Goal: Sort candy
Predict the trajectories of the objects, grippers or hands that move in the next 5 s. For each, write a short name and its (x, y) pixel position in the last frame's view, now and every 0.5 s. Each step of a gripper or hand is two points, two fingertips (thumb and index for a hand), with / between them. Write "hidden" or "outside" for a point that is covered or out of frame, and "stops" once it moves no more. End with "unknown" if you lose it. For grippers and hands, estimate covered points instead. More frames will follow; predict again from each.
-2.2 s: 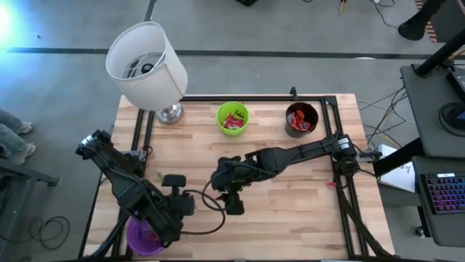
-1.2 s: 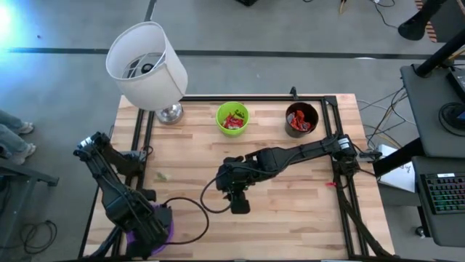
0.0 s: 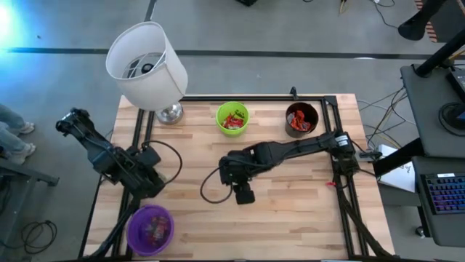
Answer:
robot's left gripper: (155, 170)/(158, 175) (151, 167)/(155, 172) (165, 172)/(169, 179) (157, 175)/(164, 177) (156, 174)/(164, 174) (159, 172)/(166, 175) (163, 170)/(165, 178) (157, 173)/(158, 180) (160, 168)/(160, 176) stops
robot's right gripper: (233, 189)/(231, 181) (230, 171)/(230, 164) (231, 169)/(229, 161) stops

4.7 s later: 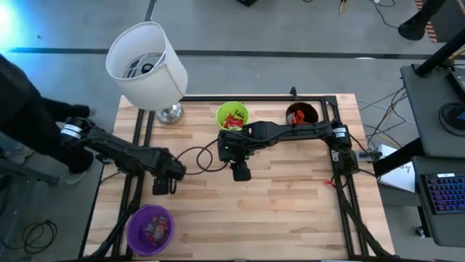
robot's left gripper: (164, 171)/(164, 178) (161, 171)/(161, 178) (163, 176)/(163, 177) (170, 180)/(170, 180) (171, 175)/(171, 175) (155, 197)/(155, 197) (149, 229)/(149, 229) (155, 221)/(155, 226) (155, 211)/(155, 217) (158, 179)/(159, 185) (144, 153)/(143, 159)
robot's right gripper: (231, 167)/(229, 159) (231, 167)/(230, 160) (231, 167)/(230, 160) (233, 167)/(232, 160) (238, 167)/(238, 161) (238, 167)/(239, 161) (237, 167)/(239, 161) (237, 167)/(239, 161) (242, 166)/(244, 161) (255, 168)/(257, 162) (255, 158)/(257, 152)

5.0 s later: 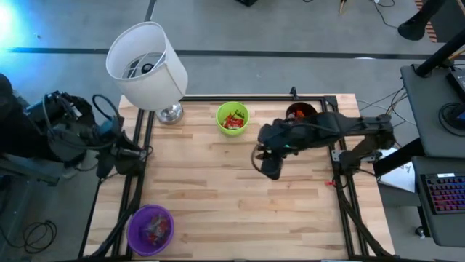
robot's left gripper: (144, 153)/(143, 159) (143, 149)/(142, 153) (142, 178)/(137, 182) (149, 190)/(143, 194) (160, 196)/(156, 200) (167, 194)/(163, 199) (169, 196)/(165, 200) (163, 205)/(159, 209) (158, 203)/(153, 207) stops
robot's right gripper: (255, 158)/(257, 152) (263, 167)/(265, 161) (252, 171)/(254, 165) (251, 172)/(253, 166) (251, 176)/(253, 170) (252, 179)/(254, 173) (262, 182)/(263, 176) (298, 188)/(294, 179) (332, 177)/(326, 170) (330, 191)/(324, 185) (322, 197)/(316, 192)

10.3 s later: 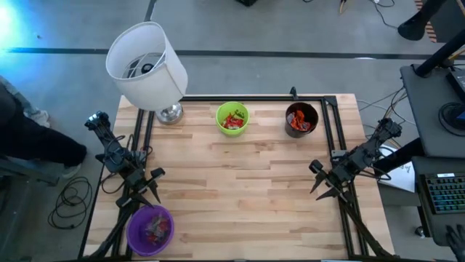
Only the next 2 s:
gloved hand: (447, 236)/(448, 226) (432, 229)/(429, 217) (427, 228)/(426, 215) (425, 229)/(425, 215) (424, 230)/(425, 215)

